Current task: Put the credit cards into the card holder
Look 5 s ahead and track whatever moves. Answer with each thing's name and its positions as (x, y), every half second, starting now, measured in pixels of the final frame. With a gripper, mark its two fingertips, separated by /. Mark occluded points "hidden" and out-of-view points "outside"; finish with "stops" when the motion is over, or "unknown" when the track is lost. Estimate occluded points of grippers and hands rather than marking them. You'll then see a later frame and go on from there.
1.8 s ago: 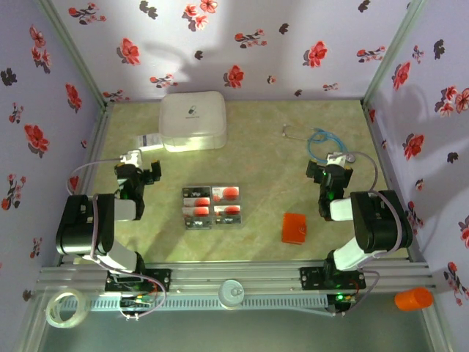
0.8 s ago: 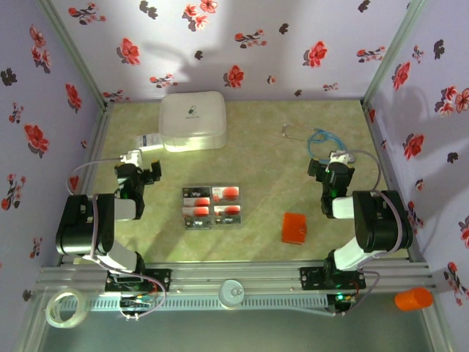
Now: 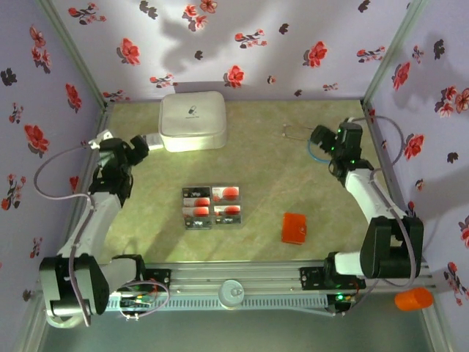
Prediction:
clear stand with credit cards: (212, 207) (212, 207) (212, 207) (217, 200) (224, 191) (234, 182) (249, 172) (257, 166) stops
robot's left gripper: (114, 156)/(137, 140) (134, 208)/(156, 191) (141, 213)/(165, 200) (145, 212)/(169, 200) (153, 210)/(178, 199) (178, 187)/(202, 179) (195, 175)/(218, 169) (198, 174)/(222, 169) (183, 178)/(208, 170) (173, 180)/(198, 171) (175, 181)/(200, 172)
robot's right gripper: (320, 132)/(339, 144) (244, 203)/(266, 196) (236, 227)/(257, 213) (238, 226)/(259, 211) (245, 213)/(267, 201) (263, 195)/(287, 189) (276, 188)/(301, 185) (279, 190)/(304, 189) (283, 198)/(307, 200) (295, 220)/(310, 225) (297, 236)/(308, 241)

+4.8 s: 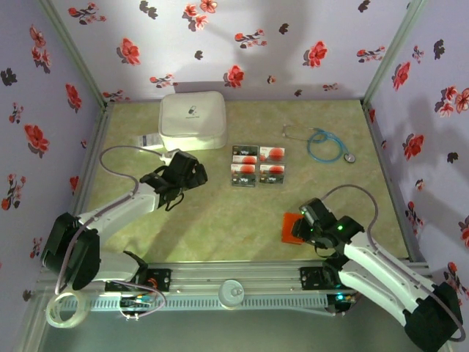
orange card holder: (294, 228) (293, 228) (291, 227) (271, 206) (235, 169) (217, 159) (212, 160) (209, 160) (208, 166) (209, 170) (210, 172)
robot's left gripper: (174, 181)/(199, 172) (175, 181)/(200, 173) (176, 182)/(201, 174) (178, 183)/(202, 174) (190, 175)/(206, 162) (197, 163)/(205, 150) (202, 156)/(205, 147) (203, 153)/(204, 150) (203, 156)/(204, 155) (206, 161)/(206, 160) (206, 164)/(207, 163)
robot's right gripper: (297, 230)/(310, 236) (295, 235)/(304, 240) (297, 235)/(300, 236) (279, 213)/(280, 213) (241, 168)/(241, 169) (224, 164)/(224, 164) (220, 164)/(220, 164) (218, 164)/(218, 164) (226, 164)/(238, 169) (216, 172)/(232, 172) (214, 175)/(228, 175)

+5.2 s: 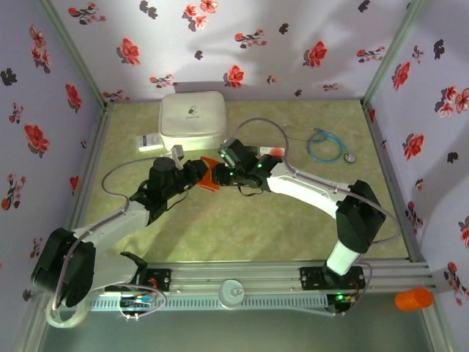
orange card holder: (210, 174) (210, 176) (214, 165) (216, 155) (216, 153) (216, 151) (217, 148) (219, 141) (219, 136) (221, 135) (225, 144)
robot's left gripper: (207, 165)/(208, 164) (209, 167)/(210, 167) (210, 156)/(211, 155) (211, 145)/(211, 144) (211, 143)/(211, 142) (212, 142)/(212, 141) (213, 139)/(213, 138) (216, 130)/(216, 130) (216, 127)/(215, 126) (216, 127)/(215, 126) (218, 139)/(218, 133)
robot's right gripper: (217, 176)/(225, 175) (232, 182)/(232, 182) (245, 183)/(258, 185) (230, 156)/(245, 161) (226, 148)/(230, 152) (232, 154)/(235, 157) (230, 149)/(233, 152) (232, 143)/(234, 146) (230, 139)/(231, 143) (232, 136)/(232, 136) (233, 143)/(233, 143)

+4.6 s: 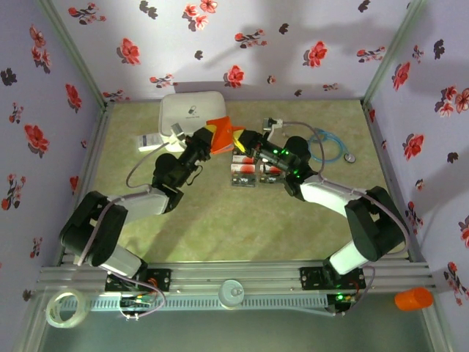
orange card holder: (222, 135) (226, 147) (229, 161) (232, 174) (235, 187) (237, 197) (238, 200) (237, 201) (235, 203) (234, 205) (232, 206)
robot's left gripper: (216, 128)/(216, 127) (217, 143)/(216, 136) (201, 156)/(203, 143) (202, 153)/(222, 144) (200, 175)/(225, 176) (198, 186)/(223, 190) (197, 188)/(222, 194) (201, 179)/(227, 185) (208, 184)/(233, 193) (198, 188)/(222, 198) (193, 192)/(217, 202)
robot's right gripper: (232, 136)/(232, 136) (233, 146)/(233, 146) (237, 162)/(237, 162) (240, 177)/(240, 178) (241, 183)/(241, 183) (245, 194)/(245, 194) (247, 196)/(247, 196) (246, 199)/(246, 199) (247, 201)/(248, 202) (250, 204)/(250, 204) (252, 203)/(254, 207)

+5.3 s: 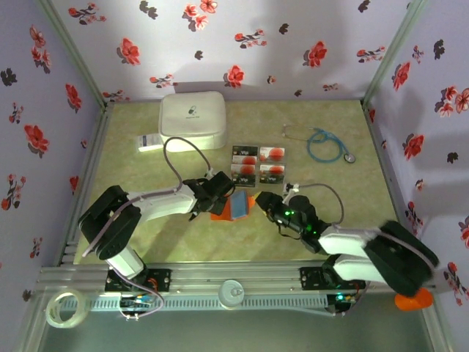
robot's right gripper: (255, 196)/(259, 201) (264, 196)/(266, 197) (242, 192)/(243, 192) (251, 194)/(252, 194) (259, 202)/(260, 203) (257, 200)/(258, 200) (236, 195)/(237, 195) (240, 208)/(240, 208) (241, 205)/(242, 205) (232, 187)/(232, 187) (232, 187)/(232, 187)

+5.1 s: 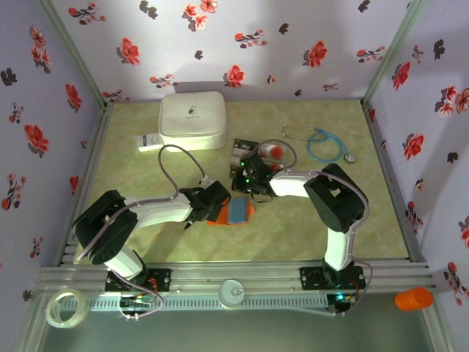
robot's left gripper: (187, 198)/(211, 207) (187, 198)/(211, 207) (190, 191)/(214, 200) (211, 182)/(237, 188) (229, 195)/(252, 198) (219, 205)/(242, 208) (216, 205)/(239, 208) (212, 204)/(236, 208) (207, 204)/(231, 210) stops
robot's right gripper: (235, 184)/(235, 185) (244, 178)/(245, 179) (251, 188)/(251, 188) (256, 201)/(257, 201) (262, 206)/(265, 206) (256, 211)/(264, 213) (254, 208)/(259, 209) (255, 205)/(255, 205) (248, 200)/(248, 200) (253, 202)/(253, 203) (258, 203)/(264, 206)

